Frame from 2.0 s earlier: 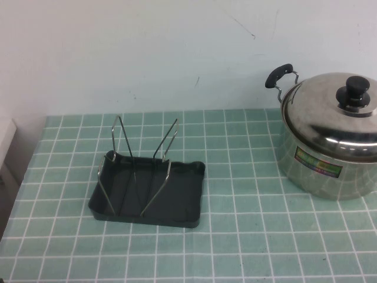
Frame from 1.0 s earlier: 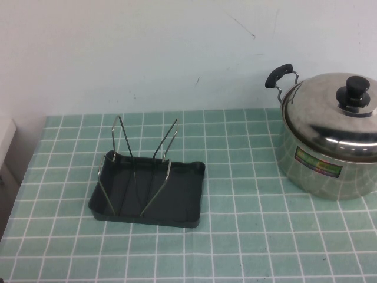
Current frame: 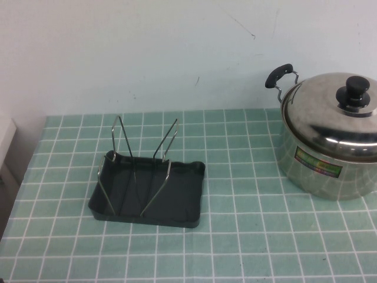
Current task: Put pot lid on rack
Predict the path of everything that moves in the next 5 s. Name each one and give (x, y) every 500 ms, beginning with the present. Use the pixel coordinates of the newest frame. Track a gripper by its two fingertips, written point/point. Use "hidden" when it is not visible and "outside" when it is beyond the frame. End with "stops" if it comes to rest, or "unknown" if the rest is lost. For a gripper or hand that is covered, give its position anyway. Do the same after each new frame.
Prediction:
robot's left gripper: outside outside outside outside outside outside outside outside outside (72, 72)/(72, 72) (86, 71)/(86, 71)
robot's right gripper: outside outside outside outside outside outside outside outside outside (375, 104)/outside (344, 77)/(373, 66)

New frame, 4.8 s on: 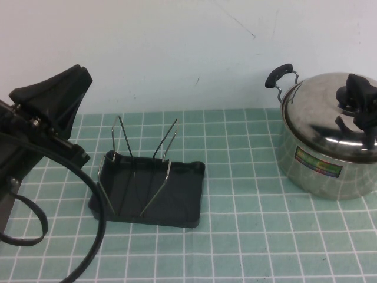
steel pot lid with black knob: (348, 117) (348, 117) (348, 117) (351, 75) (314, 64) (217, 97) (166, 112) (144, 108) (127, 78) (144, 101) (152, 121)
robot's left gripper: (86, 71)/(86, 71) (86, 71)/(86, 71) (88, 74)/(88, 74) (93, 78)/(93, 78) (104, 93)/(105, 77) (117, 101)/(108, 73) (113, 84)/(109, 76) (119, 93)/(119, 92) (127, 16)/(128, 15) (151, 59)/(151, 58) (172, 82)/(172, 82)
robot's right gripper: (353, 82)/outside (336, 77)/(363, 67) (334, 80)/(351, 73) (345, 49)/(364, 41) outside (187, 39)/(207, 10) (164, 51)/(183, 23) (167, 32)/outside outside outside outside

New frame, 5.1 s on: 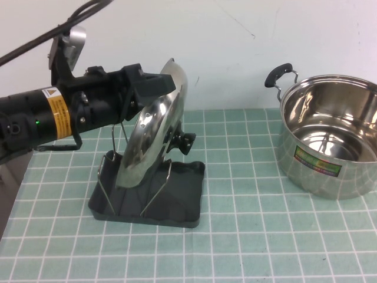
steel pot lid with black knob: (153, 124) (148, 133) (143, 141) (138, 149) stops
robot's left gripper: (172, 84)/(172, 84) (167, 94)/(168, 93) (167, 109)/(179, 100) (144, 107)/(165, 93) (143, 40)/(158, 36) outside outside (47, 19)/(47, 19) (98, 145)/(98, 145) (87, 153)/(87, 153) (19, 166)/(19, 166)

